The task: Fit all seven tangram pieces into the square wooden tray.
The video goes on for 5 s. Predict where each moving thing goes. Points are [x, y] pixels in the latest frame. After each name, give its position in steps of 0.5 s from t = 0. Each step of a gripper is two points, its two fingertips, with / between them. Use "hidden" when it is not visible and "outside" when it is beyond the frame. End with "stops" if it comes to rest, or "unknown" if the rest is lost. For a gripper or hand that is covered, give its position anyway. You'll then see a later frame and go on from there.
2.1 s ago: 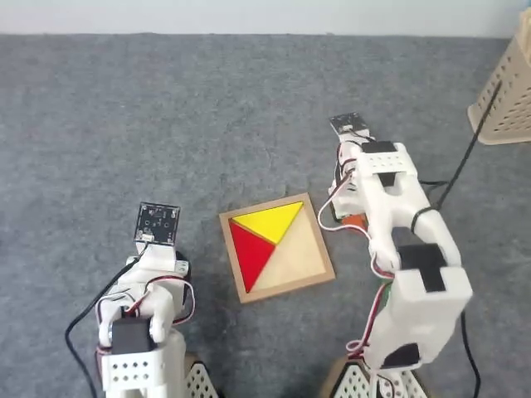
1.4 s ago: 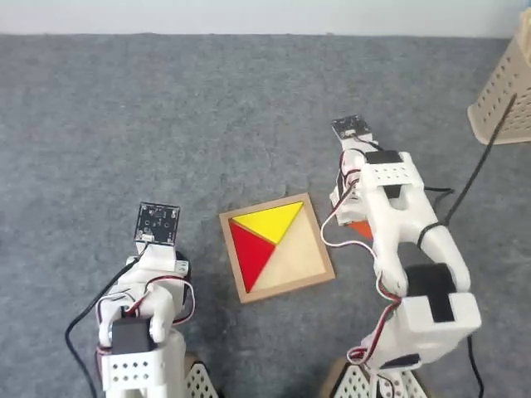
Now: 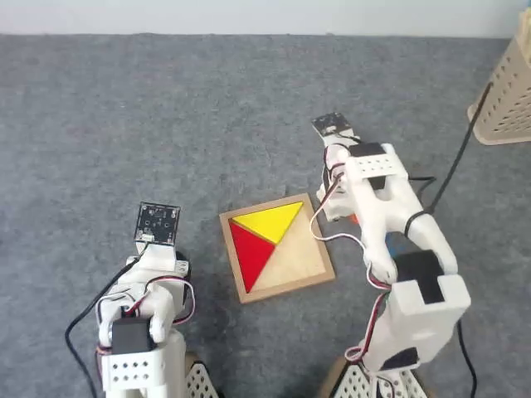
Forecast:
orange parallelogram: [358, 212] [362, 213] [365, 214] [355, 214] [316, 232] [292, 252] [286, 264] [280, 274] [280, 273] [279, 273] [276, 273]
right gripper: [347, 217]/[369, 206] [350, 217]/[373, 208] [354, 218]/[376, 209] [345, 219]/[367, 209] [311, 241]/[326, 225] [291, 262]/[298, 242] [286, 274]/[289, 254] [282, 283]/[282, 263] [282, 283]/[283, 262] [281, 281]/[284, 261] [278, 277]/[284, 259]

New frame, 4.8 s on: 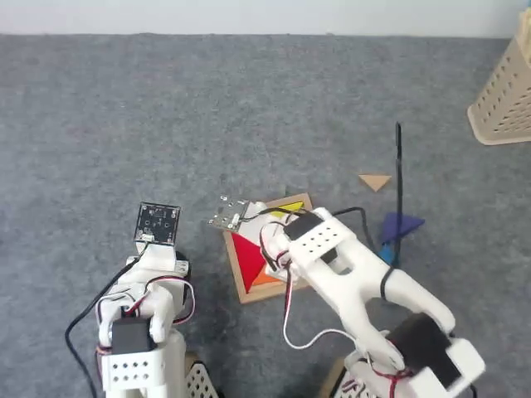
green square: hidden hidden [395, 292] [395, 292] [395, 292] hidden hidden [395, 292] [395, 292] [396, 291] [406, 288]
right gripper: [279, 277]/[285, 259] [277, 276]/[284, 260] [303, 255]/[311, 241] [304, 258]/[311, 245] [296, 267]/[303, 254] [287, 271]/[294, 259] [283, 269]/[289, 256] [334, 238]/[343, 228] [387, 253]/[399, 246] [389, 278]/[401, 271] [399, 273]/[411, 267]

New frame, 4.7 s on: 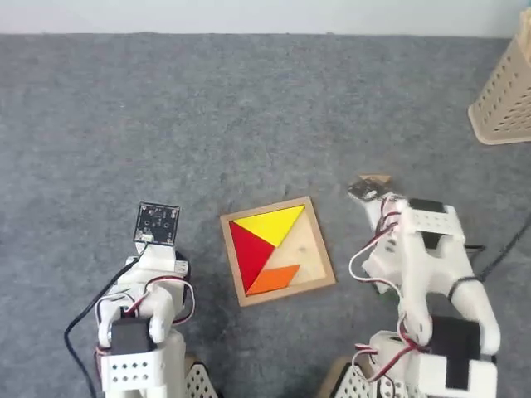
green square: [397, 290] [412, 287] [421, 282] [433, 278] hidden hidden hidden [463, 267] stops
right gripper: [387, 285]/[398, 278] [408, 264]/[420, 260] [419, 266]/[431, 263] [427, 274]/[440, 272] [445, 267]/[458, 266] [428, 245]/[443, 239] [402, 221]/[418, 206] [376, 196]/[394, 174] [369, 195]/[384, 176] [348, 206]/[360, 189] [314, 219]/[326, 203]

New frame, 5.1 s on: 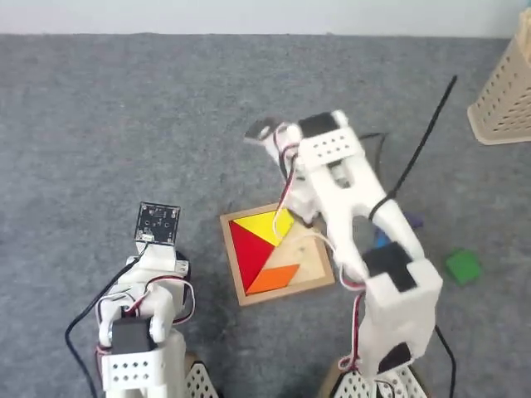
right gripper: [308, 222]/[319, 206] [292, 254]/[298, 235] [285, 266]/[287, 246] [284, 263]/[283, 243] [284, 263]/[282, 243] [284, 263]/[283, 241] [285, 260]/[284, 238] [287, 249]/[290, 233] [283, 259]/[286, 245] [274, 267]/[278, 254] [279, 276]/[283, 263]

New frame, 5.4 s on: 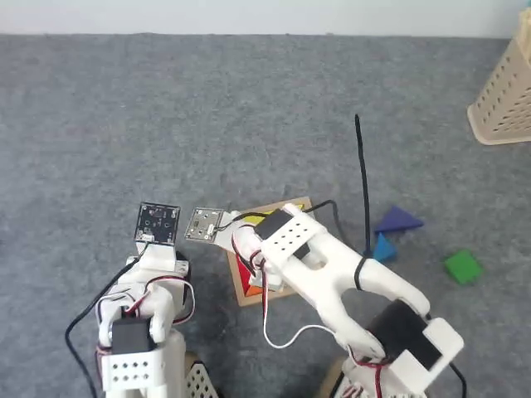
green square: [463, 267] hidden hidden hidden hidden hidden [301, 234] [298, 237] [292, 244] stops
right gripper: [272, 277]/[276, 264] [358, 280]/[373, 261] [445, 283]/[469, 259] [447, 280]/[470, 257] [449, 277]/[471, 256] [421, 243]/[444, 224] [339, 239]/[359, 218] [290, 249]/[307, 226] [284, 255]/[300, 232] [283, 256]/[300, 233] [287, 250]/[304, 229]

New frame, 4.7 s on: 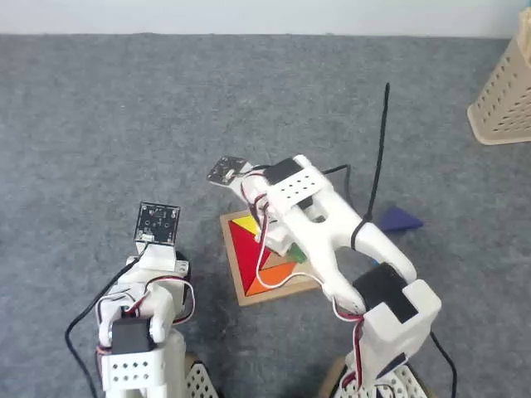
purple triangle: [397, 221] [397, 221] [397, 221] [397, 221] hidden [397, 220] [395, 210] [393, 202] [391, 198] [385, 194] [369, 196]
right gripper: [284, 255]/[302, 232] [290, 246]/[306, 226] [306, 241]/[323, 223] [355, 235]/[373, 217] [391, 236]/[407, 212] [391, 230]/[400, 203] [384, 213]/[398, 191] [381, 200]/[397, 178] [391, 206]/[400, 179] [390, 205]/[403, 183] [376, 211]/[389, 190]

